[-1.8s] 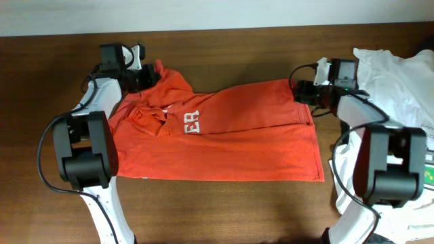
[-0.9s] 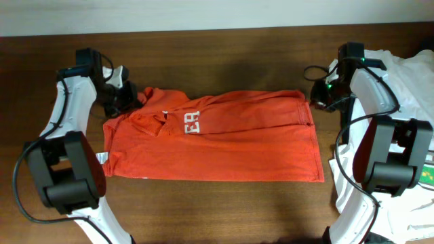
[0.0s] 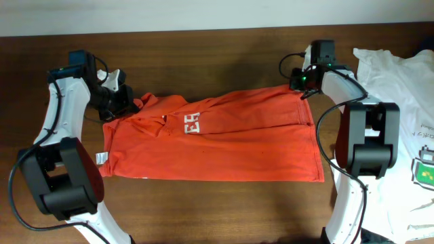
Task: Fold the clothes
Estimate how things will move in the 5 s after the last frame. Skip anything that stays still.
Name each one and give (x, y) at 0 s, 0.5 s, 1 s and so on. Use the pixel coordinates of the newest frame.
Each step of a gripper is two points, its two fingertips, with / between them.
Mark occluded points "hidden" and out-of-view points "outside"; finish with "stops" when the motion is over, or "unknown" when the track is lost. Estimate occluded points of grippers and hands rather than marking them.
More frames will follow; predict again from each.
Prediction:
red t-shirt with white logo: (215, 138) (211, 143) (213, 153) (215, 153) (216, 154) (218, 154) stops
robot's left gripper: (139, 110)/(139, 110) (135, 119)/(135, 119) (125, 157)/(125, 157) (121, 162)/(131, 158) (165, 138)/(179, 138) (201, 156)/(201, 156) (168, 146)/(183, 147) (146, 162)/(159, 159) (149, 158)/(149, 158) (126, 156)/(143, 150) (131, 145)/(134, 144)
robot's right gripper: (295, 84)/(295, 84) (318, 109)/(318, 109) (326, 148)/(327, 148) (322, 154)/(336, 156) (321, 148)/(336, 154) stops

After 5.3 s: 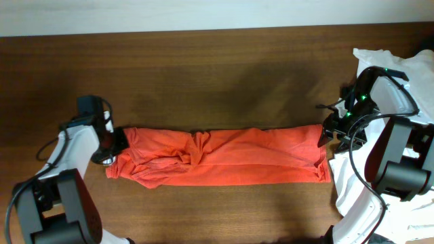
red t-shirt with white logo: (220, 157) (219, 157) (215, 156) (212, 156) (210, 156) (211, 155) (212, 154) (207, 155) stops
robot's left gripper: (120, 147)/(120, 147) (127, 142)/(134, 139) (126, 140)/(126, 140) (109, 144)/(123, 136) (107, 145)/(123, 136) (108, 148)/(124, 139) (108, 148)/(125, 139) (108, 149)/(125, 139) (108, 148)/(125, 139) (108, 148)/(125, 139) (109, 147)/(131, 137)
robot's right gripper: (318, 146)/(334, 152) (318, 146)/(334, 152) (317, 147)/(338, 155) (303, 160)/(320, 167) (306, 158)/(315, 160) (331, 140)/(331, 140) (267, 145)/(268, 145) (244, 154)/(247, 153) (244, 153)/(255, 149) (236, 171)/(246, 168) (244, 145)/(256, 141)

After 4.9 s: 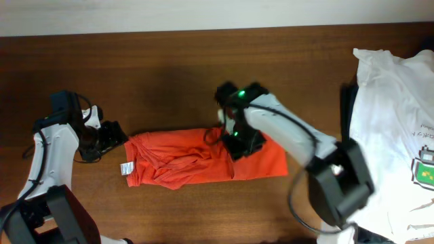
red t-shirt with white logo: (207, 155) (207, 155) (207, 155) (209, 156) (196, 153) (175, 148) (194, 150) stops
robot's left gripper: (107, 149)/(127, 138) (129, 146)/(151, 145) (136, 153)/(158, 152) (139, 166)/(152, 163) (128, 147)/(128, 147) (145, 138)/(145, 138) (198, 144)/(198, 144) (213, 150)/(217, 151) (182, 109)/(200, 112) (170, 121)/(188, 121) (168, 122)/(187, 123)
robot's right gripper: (234, 161)/(245, 157) (266, 136)/(281, 135) (266, 136)/(281, 134) (266, 135)/(281, 133) (271, 134)/(286, 132) (295, 128)/(312, 128) (295, 128)/(312, 128) (295, 129)/(313, 129) (284, 131)/(302, 130) (213, 148)/(224, 141) (226, 140)/(239, 134)

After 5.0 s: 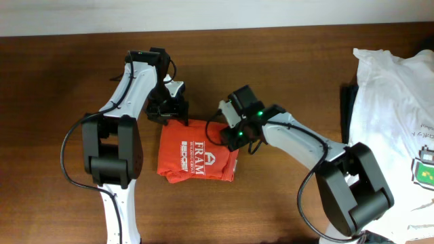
red t-shirt with white logo: (197, 150) (198, 150) (197, 150) (197, 155) (200, 162) (201, 161) (201, 161) (179, 142) (125, 115) (89, 106) (87, 107)
robot's left gripper: (168, 122)/(187, 123) (149, 147)/(168, 145) (153, 99)/(172, 99) (155, 137)/(175, 137) (148, 154)/(169, 155) (168, 112)/(192, 116) (187, 126)/(204, 129) (194, 133)/(195, 133) (98, 87)/(99, 87) (49, 94)/(78, 83) (125, 96)/(152, 92)
robot's right gripper: (223, 142)/(236, 135) (244, 143)/(260, 139) (223, 164)/(234, 161) (219, 183)/(231, 179) (241, 151)/(254, 147) (261, 131)/(280, 127) (264, 136)/(283, 132) (264, 137)/(284, 133) (264, 137)/(284, 133) (265, 139)/(285, 135) (266, 140)/(286, 136)

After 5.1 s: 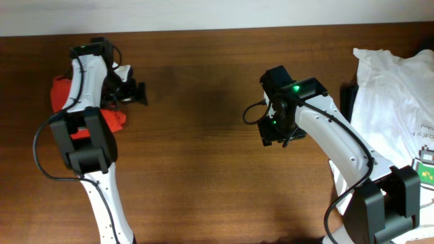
red t-shirt with white logo: (87, 107) (73, 110) (64, 111) (60, 112) stops
robot's left gripper: (121, 107)/(147, 101) (89, 122)/(117, 114) (139, 125)/(168, 125) (135, 138)/(166, 137) (119, 150)/(155, 153) (119, 155)/(155, 158) (119, 155)/(155, 158) (119, 155)/(155, 158) (119, 155)/(155, 158) (116, 163)/(152, 165) (118, 156)/(154, 159)
robot's right gripper: (266, 141)/(286, 137) (266, 140)/(286, 137) (264, 133)/(295, 134) (283, 147)/(316, 151) (296, 155)/(330, 153) (300, 162)/(335, 160) (303, 155)/(339, 149) (297, 151)/(333, 145) (301, 150)/(337, 145) stops

